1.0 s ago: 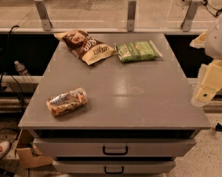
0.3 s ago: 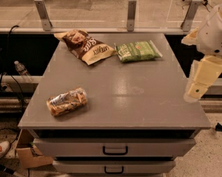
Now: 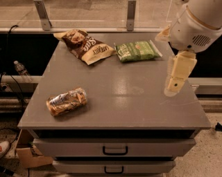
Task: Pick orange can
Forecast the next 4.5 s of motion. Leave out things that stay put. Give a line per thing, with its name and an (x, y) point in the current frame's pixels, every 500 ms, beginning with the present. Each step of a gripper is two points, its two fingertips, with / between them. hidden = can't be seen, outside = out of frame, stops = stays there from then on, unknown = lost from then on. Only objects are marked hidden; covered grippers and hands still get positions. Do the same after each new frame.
robot gripper: (169, 95)/(156, 39) (142, 96)/(117, 43) (116, 99)/(83, 52) (112, 101)/(79, 56) (104, 105)/(71, 63) (96, 110)/(63, 69) (86, 114)/(53, 75) (80, 118)/(49, 82) (75, 120)/(49, 89) (69, 117)/(53, 97)

